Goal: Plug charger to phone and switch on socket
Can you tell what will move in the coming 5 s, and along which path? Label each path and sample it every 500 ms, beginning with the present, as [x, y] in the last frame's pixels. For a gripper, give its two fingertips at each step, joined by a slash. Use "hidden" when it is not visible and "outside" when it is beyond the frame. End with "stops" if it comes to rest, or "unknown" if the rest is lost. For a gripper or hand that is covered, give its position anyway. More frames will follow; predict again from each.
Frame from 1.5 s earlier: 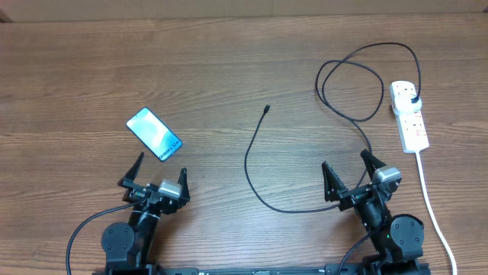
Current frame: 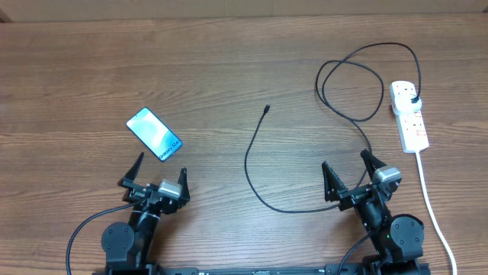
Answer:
robot's left gripper: [144, 154]/[183, 169] [144, 154]/[183, 169] [144, 154]/[183, 169] [144, 154]/[183, 169] [143, 154]/[183, 169] [142, 153]/[182, 167] [137, 151]/[180, 163] [131, 127]/[177, 141] [131, 92]/[176, 105] [150, 98]/[187, 103] [149, 116]/[184, 104]

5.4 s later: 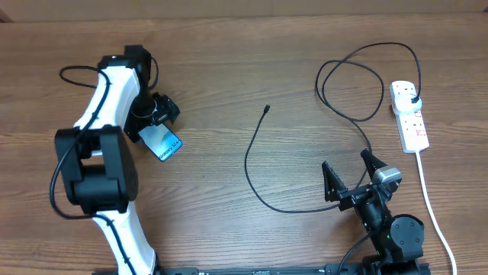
blue-screen smartphone: [154, 134] [154, 134] [154, 134] [154, 134] [164, 132] [191, 133] [205, 134] [207, 134] [204, 134] [202, 138] [200, 128]
robot's left gripper: [144, 142]/[171, 123] [139, 139]/[164, 121] [141, 142]/[164, 123] [142, 144]/[164, 125] [147, 141]/[171, 124] [178, 135]/[205, 126] [192, 136]/[224, 131] [190, 137]/[221, 135] [189, 137]/[215, 135] [188, 140]/[214, 138] [187, 128]/[213, 126]

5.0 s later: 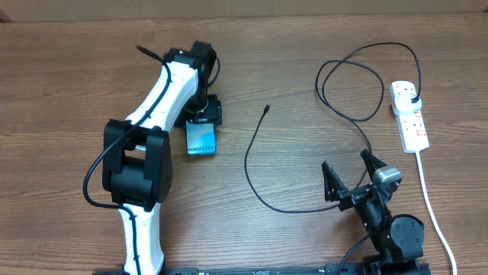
blue-screen smartphone: [200, 128] [222, 128] [234, 128] [241, 127] [252, 122] [257, 110] [250, 100] [247, 98] stops
robot's left gripper: [187, 128]/[213, 126] [210, 126]/[235, 119] [227, 127]/[250, 117] [233, 127]/[255, 115] [244, 128]/[263, 108] [252, 117]/[263, 89] [243, 109]/[251, 79] stops

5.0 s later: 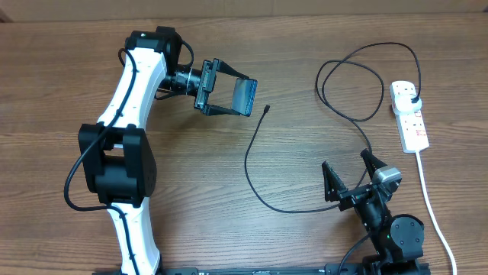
blue-screen smartphone: [244, 97] [243, 98] [243, 98] [243, 98] [243, 98] [240, 106] [224, 120] [215, 124] [224, 124] [233, 126] [242, 129]
robot's left gripper: [241, 109]/[248, 79] [240, 110]/[247, 80] [240, 110]/[247, 81] [240, 110]/[247, 81] [240, 110]/[247, 81] [237, 118]/[247, 89] [212, 131]/[225, 107] [202, 135]/[216, 114] [210, 134]/[222, 112] [225, 135]/[236, 112] [236, 140]/[248, 118]
robot's right gripper: [326, 163]/[362, 151] [326, 163]/[362, 151] [323, 169]/[357, 158] [334, 171]/[372, 159] [362, 176]/[407, 167] [376, 186]/[424, 175] [352, 155]/[395, 149] [311, 142]/[342, 143] [285, 131]/[305, 143] [260, 129]/[273, 139] [257, 127]/[267, 137]

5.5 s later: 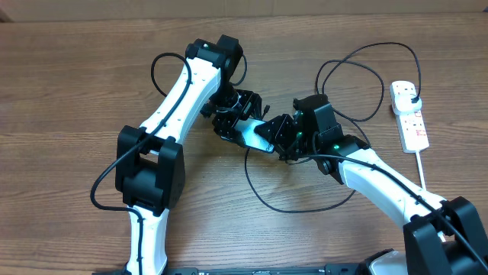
blue-screen smartphone: [251, 133] [252, 133] [254, 133] [270, 121] [292, 102] [314, 84] [302, 73] [295, 65] [292, 64] stops
robot's left gripper: [246, 144]/[258, 121] [247, 143]/[259, 121] [247, 143]/[260, 120] [247, 143]/[267, 114] [254, 103]/[271, 76] [265, 86]/[274, 60] [282, 67]/[291, 40] [284, 61]/[291, 41] [290, 59]/[295, 48] [291, 56]/[293, 50] [292, 54]/[292, 53]
robot's right gripper: [257, 130]/[264, 137] [259, 131]/[262, 135] [259, 131]/[260, 132] [265, 130]/[265, 130] [296, 120]/[296, 120] [323, 84]/[323, 84] [299, 73]/[299, 73] [303, 70]/[303, 70] [297, 67]/[297, 67] stops

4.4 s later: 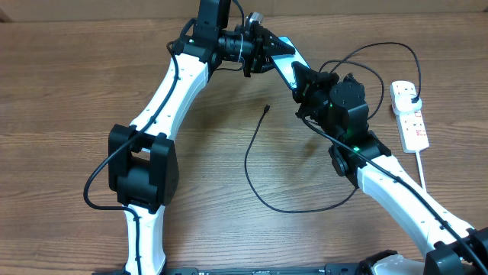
blue-screen smartphone: [291, 63] [291, 62] [280, 60] [240, 69] [196, 83] [192, 79] stops
robot's left gripper: [291, 57]/[294, 50] [292, 54]/[292, 53] [290, 53]/[290, 53] [228, 53]/[228, 52] [201, 89]/[201, 88] [194, 74]/[194, 74] [193, 66]/[193, 66] stops
robot's right gripper: [295, 67]/[295, 67] [295, 67]/[295, 67] [297, 60]/[291, 79] [294, 101]/[300, 119] [285, 133]/[297, 141] [275, 100]/[287, 107] [265, 101]/[275, 109] [260, 110]/[269, 117] [259, 111]/[267, 117] [260, 114]/[260, 114] [257, 115]/[257, 115]

